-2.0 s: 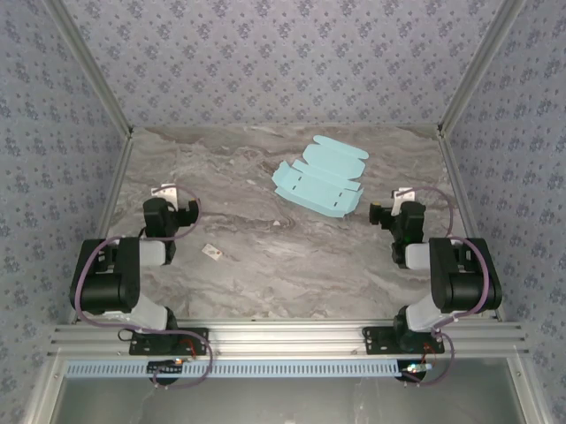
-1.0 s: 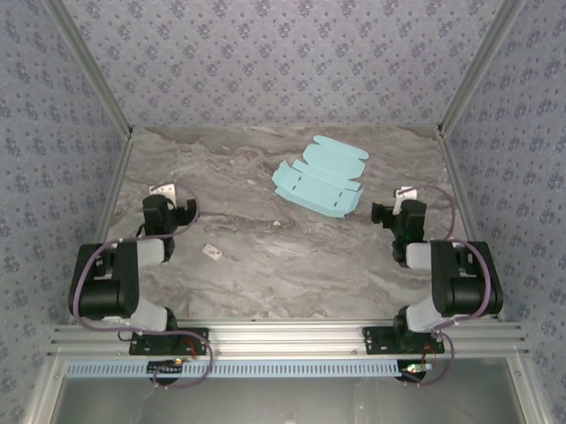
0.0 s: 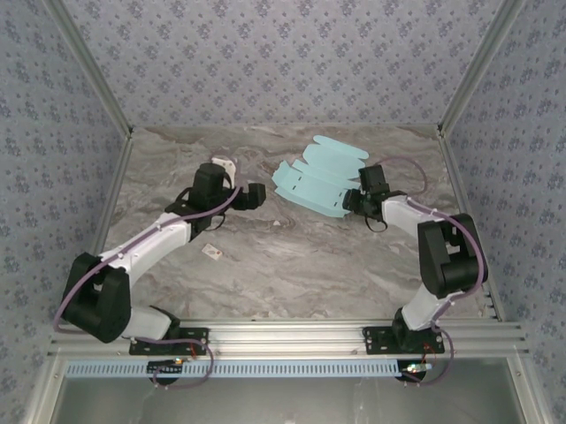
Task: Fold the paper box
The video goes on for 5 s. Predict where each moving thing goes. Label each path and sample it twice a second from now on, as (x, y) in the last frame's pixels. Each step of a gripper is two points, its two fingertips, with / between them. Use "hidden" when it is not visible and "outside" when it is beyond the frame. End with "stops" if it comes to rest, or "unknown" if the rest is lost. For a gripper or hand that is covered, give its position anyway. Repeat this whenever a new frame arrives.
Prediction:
light blue paper box: (321, 178) (321, 178) (298, 162) (276, 186) (271, 193) (272, 193) (269, 186) (265, 178) (268, 178) (272, 180) (276, 182)
robot's left gripper: (233, 187)/(261, 188) (236, 186)/(263, 188) (270, 140)/(292, 161) (284, 143)/(288, 175) (287, 152)/(286, 175) (285, 167)/(284, 177) (283, 171)/(283, 171) (262, 153)/(262, 153) (257, 156)/(257, 156) stops
robot's right gripper: (350, 201)/(364, 206) (356, 195)/(357, 195) (338, 165)/(338, 164) (320, 173)/(320, 172) (317, 180)/(317, 179) (318, 180)/(318, 179) (318, 181)/(324, 170) (343, 163)/(363, 143) (323, 167)/(332, 152) (324, 165)/(329, 154) (327, 161)/(329, 157)

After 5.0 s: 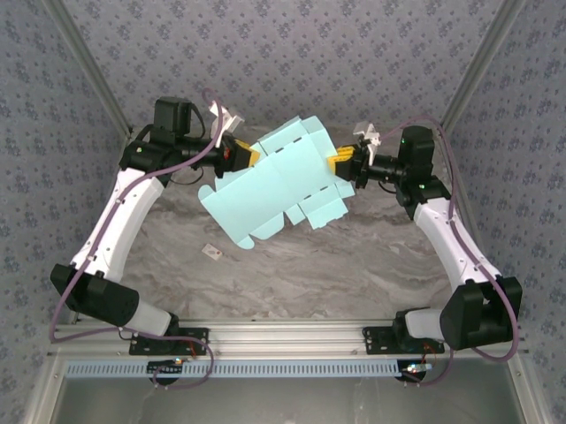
light blue paper box: (276, 182) (281, 186) (287, 191) (290, 198) (295, 220) (296, 217) (296, 219) (293, 221) (294, 225) (296, 229) (297, 230)
robot's left gripper: (258, 156)/(258, 156) (259, 154)/(259, 154) (269, 161)/(269, 161) (272, 174)/(272, 174) (268, 200)/(271, 200) (249, 202)/(262, 202) (252, 183)/(268, 191) (258, 182)/(272, 191) (254, 208)/(270, 215) (282, 225)/(293, 231) (297, 225)/(304, 229)
robot's right gripper: (327, 161)/(329, 157) (326, 155)/(326, 155) (330, 159)/(331, 158) (328, 171)/(328, 170) (327, 191)/(328, 191) (325, 191)/(325, 190) (323, 192)/(323, 192) (320, 193)/(320, 193) (323, 196)/(324, 196) (324, 202)/(325, 201) (325, 204)/(326, 204)

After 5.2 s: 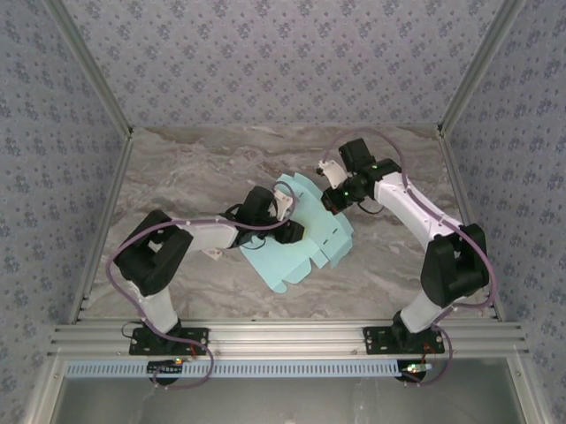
light blue paper box: (297, 231) (301, 229) (302, 227) (302, 227) (303, 230) (308, 224) (307, 224) (306, 222) (306, 221) (301, 223) (299, 224)
robot's left gripper: (298, 229)/(305, 232) (302, 231)/(309, 234) (305, 227)/(312, 229) (305, 225)/(312, 227) (297, 222)/(307, 224) (282, 235)/(292, 237) (280, 234)/(290, 235) (279, 232)/(289, 233) (266, 205)/(278, 208) (271, 202)/(284, 207) (269, 201)/(284, 207)
robot's right gripper: (325, 204)/(326, 204) (327, 206)/(328, 205) (327, 204)/(327, 204) (325, 205)/(325, 204) (326, 203)/(326, 203) (329, 196)/(329, 196) (327, 196)/(327, 196) stops

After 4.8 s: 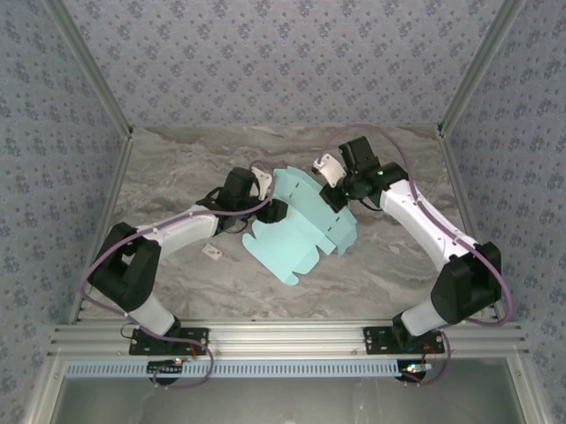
light blue paper box: (299, 224) (298, 224) (299, 223) (299, 224) (299, 227) (299, 230) (298, 229) (299, 231) (295, 229) (290, 231) (287, 232)
robot's left gripper: (271, 203)/(286, 208) (266, 199)/(283, 205) (276, 207)/(288, 211) (282, 210)/(293, 215) (287, 213)/(297, 219) (284, 214)/(294, 221) (286, 210)/(296, 217) (291, 217)/(300, 223) (278, 195)/(289, 203) (275, 179)/(286, 185) (289, 187)/(296, 192)
robot's right gripper: (324, 194)/(324, 194) (323, 195)/(323, 194) (323, 193)/(324, 193) (323, 195)/(323, 194) (323, 199)/(323, 199) (323, 202)/(323, 201) (321, 201)/(322, 200) (322, 203)/(322, 202) (320, 202)/(320, 201) (313, 203)/(314, 203) (313, 202)/(313, 202)

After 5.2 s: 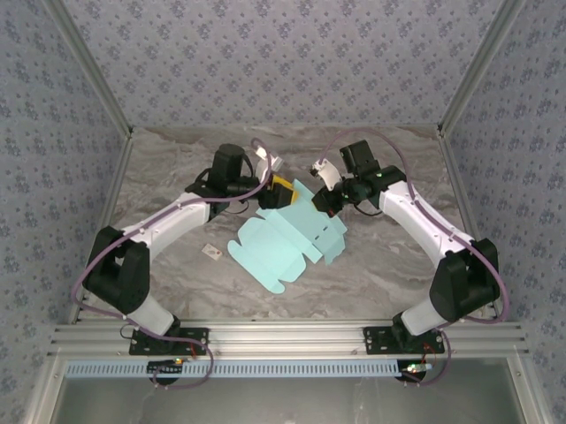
light blue paper box: (287, 233) (290, 236) (298, 241) (304, 242) (306, 242) (309, 241) (312, 242) stops
robot's left gripper: (292, 189)/(298, 195) (286, 189)/(294, 198) (221, 184)/(239, 185) (224, 208)/(240, 206) (249, 209)/(263, 210) (263, 209)/(274, 213) (273, 215)/(281, 221) (279, 218)/(284, 224) (283, 215)/(289, 222) (285, 214)/(292, 223) (284, 215)/(292, 225)

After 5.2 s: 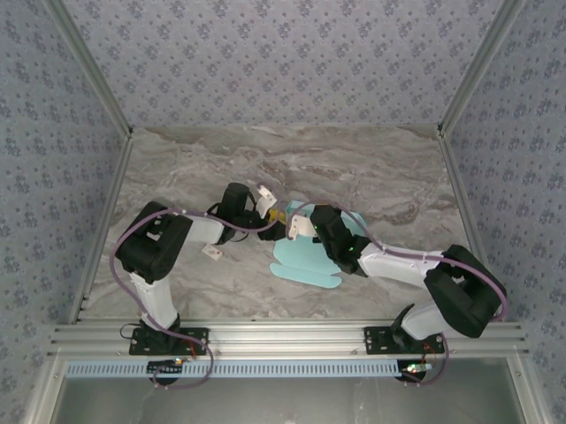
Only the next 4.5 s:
light blue paper box: (316, 243) (315, 245) (315, 247) (313, 249) (313, 250) (311, 248) (308, 246) (309, 245) (306, 246) (305, 249)
robot's left gripper: (284, 217)/(292, 227) (285, 217)/(292, 228) (284, 215)/(294, 228) (286, 210)/(296, 221) (288, 212)/(296, 222) (291, 212)/(296, 216) (289, 209)/(292, 211) (290, 209)/(292, 210) (280, 208)/(292, 213) (276, 210)/(292, 217)

